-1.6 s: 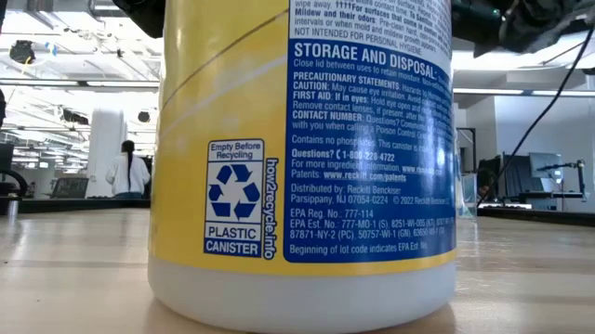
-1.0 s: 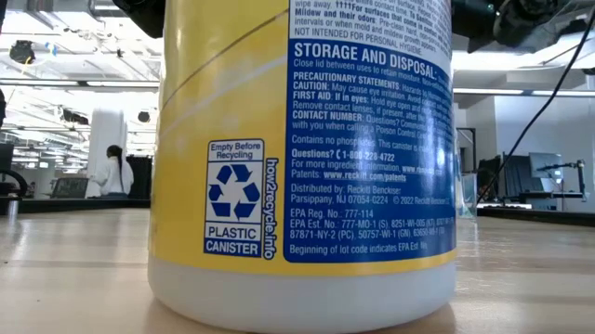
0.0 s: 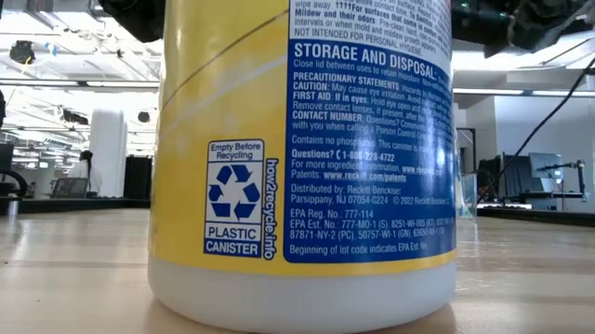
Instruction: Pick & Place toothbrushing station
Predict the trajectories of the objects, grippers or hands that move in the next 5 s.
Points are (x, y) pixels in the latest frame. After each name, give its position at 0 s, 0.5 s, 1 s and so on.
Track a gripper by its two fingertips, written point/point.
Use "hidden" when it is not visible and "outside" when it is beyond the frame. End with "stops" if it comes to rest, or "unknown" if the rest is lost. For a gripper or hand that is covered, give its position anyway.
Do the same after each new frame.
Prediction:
wrapped toothbrush: hidden hidden hidden (456, 128) (457, 144) (459, 157) (461, 164) stops
robot's left gripper: (338, 28)/(343, 22) (325, 23)/(329, 16) stops
robot's right gripper: (365, 2)/(365, 2) (397, 35)/(397, 35) (429, 53)/(429, 53) (448, 85)/(448, 85) (450, 108)/(450, 108) (450, 118)/(450, 118) (450, 130)/(450, 130) (451, 135)/(451, 135) (452, 139)/(452, 139) (452, 142)/(452, 142) (453, 144)/(454, 146)

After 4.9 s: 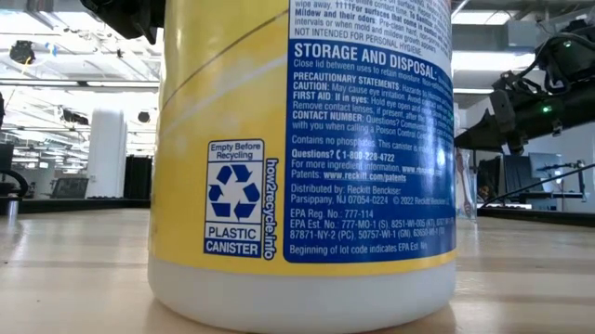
robot's left gripper: (326, 20)/(330, 13) (326, 20)/(330, 13) (326, 21)/(330, 13) (326, 21)/(330, 13) (326, 21)/(330, 14) (326, 21)/(330, 14) (281, 9)/(283, 1) outside (183, 16)/(181, 7) (178, 19)/(176, 11) (178, 19)/(176, 12)
robot's right gripper: (453, 144)/(454, 145) (452, 141)/(453, 143) (451, 140)/(454, 143) (448, 126)/(453, 132) (446, 110)/(451, 115) (447, 74)/(452, 82) (478, 24)/(472, 34) (481, 33)/(475, 40) (493, 46)/(486, 50) (503, 50)/(496, 57) (475, 94)/(473, 96)

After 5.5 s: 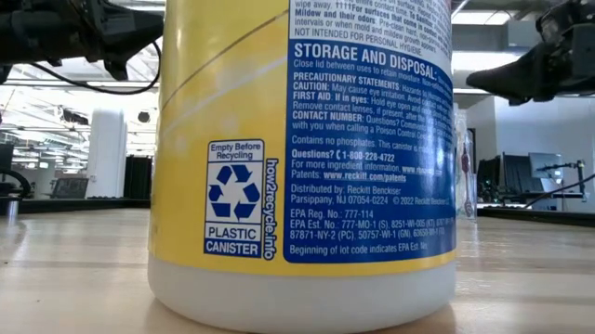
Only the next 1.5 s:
robot's left gripper: (176, 15)/(174, 7) (155, 6)/outside (156, 14)/(151, 5) (162, 35)/(158, 28)
robot's right gripper: (472, 78)/(469, 80) (471, 62)/(469, 64) (469, 85)/(467, 90) (469, 82)/(467, 87)

